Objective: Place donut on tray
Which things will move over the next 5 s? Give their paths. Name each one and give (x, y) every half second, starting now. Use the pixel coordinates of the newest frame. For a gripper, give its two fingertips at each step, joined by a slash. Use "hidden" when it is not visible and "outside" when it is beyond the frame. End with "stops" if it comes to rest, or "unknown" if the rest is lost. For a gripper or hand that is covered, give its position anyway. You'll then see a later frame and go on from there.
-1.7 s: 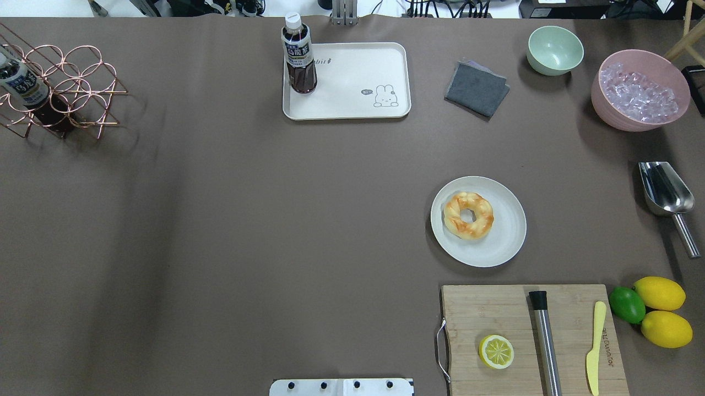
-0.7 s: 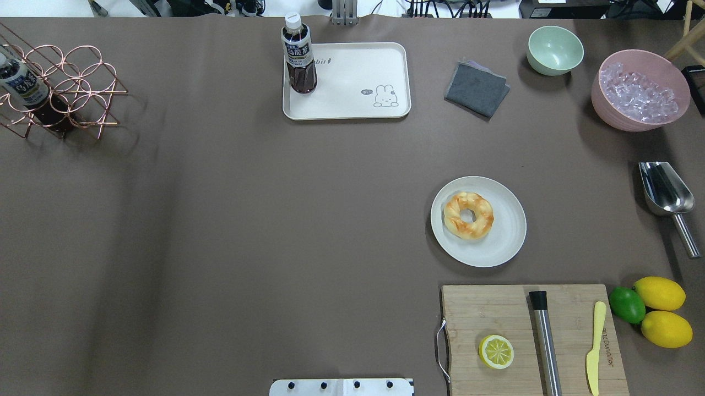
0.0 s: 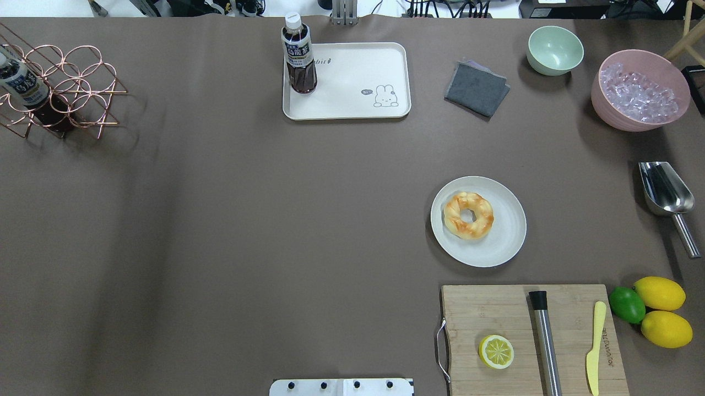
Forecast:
black robot gripper: outside outside outside outside outside outside outside outside (601, 135)/(595, 153) (556, 162)/(552, 178) (521, 185)/(520, 199)

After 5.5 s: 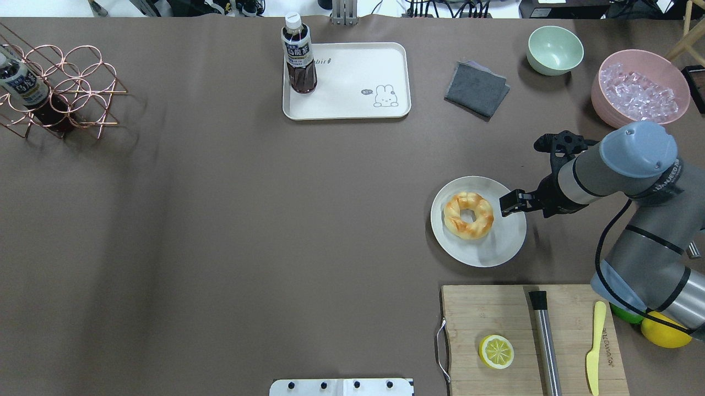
round white plate: (478, 221) (478, 221) (474, 221) (462, 209) (443, 193) (423, 163) (405, 131) (387, 101) (370, 72) (365, 73) (366, 77)
golden donut: (468, 216) (468, 216) (464, 215) (451, 203) (432, 186) (413, 155) (396, 124) (380, 95) (363, 66) (358, 66) (361, 74)
black robot gripper: (500, 200)/(502, 212) (499, 203)/(501, 215) (501, 202)/(502, 211) (501, 193)/(502, 199) (486, 181)/(487, 188) (468, 153)/(469, 159) (446, 119)/(447, 126) (422, 86)/(424, 93) (399, 54)/(401, 61) (390, 54)/(394, 62) (387, 52)/(390, 67)

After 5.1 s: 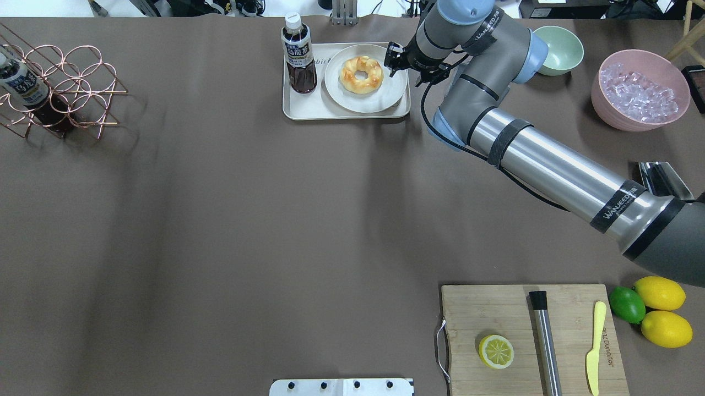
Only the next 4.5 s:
black robot gripper: (387, 52)/(390, 68) (392, 44)/(394, 61) (437, 48)/(438, 67) (516, 68)/(515, 89) outside outside outside outside outside outside

